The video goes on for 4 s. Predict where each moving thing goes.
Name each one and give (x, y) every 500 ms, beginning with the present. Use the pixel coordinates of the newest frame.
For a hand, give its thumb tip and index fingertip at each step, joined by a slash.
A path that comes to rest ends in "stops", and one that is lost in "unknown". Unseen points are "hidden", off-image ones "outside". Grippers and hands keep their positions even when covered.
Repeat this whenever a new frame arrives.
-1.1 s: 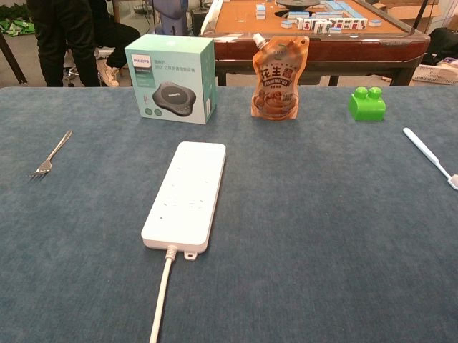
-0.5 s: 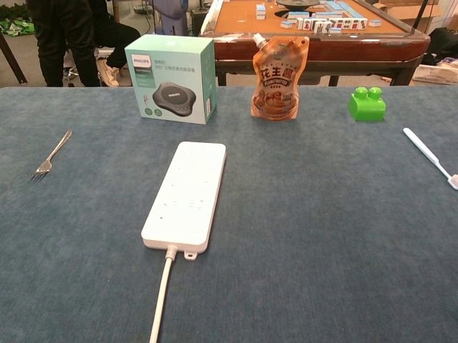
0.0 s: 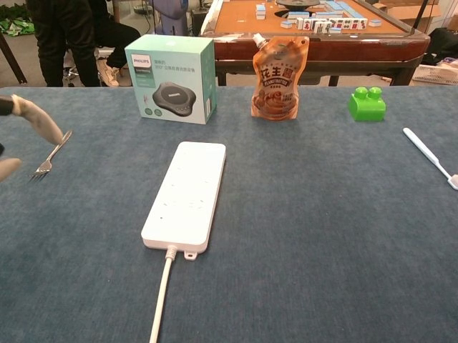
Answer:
five-fingered robot hand: (19, 162)/(59, 141) (94, 199)/(137, 191) (115, 205)/(154, 200) (130, 211)/(166, 207) (139, 216)/(173, 212) (142, 222)/(175, 218) (143, 222)/(175, 219) (122, 187)/(158, 182) (0, 136)/(24, 112)

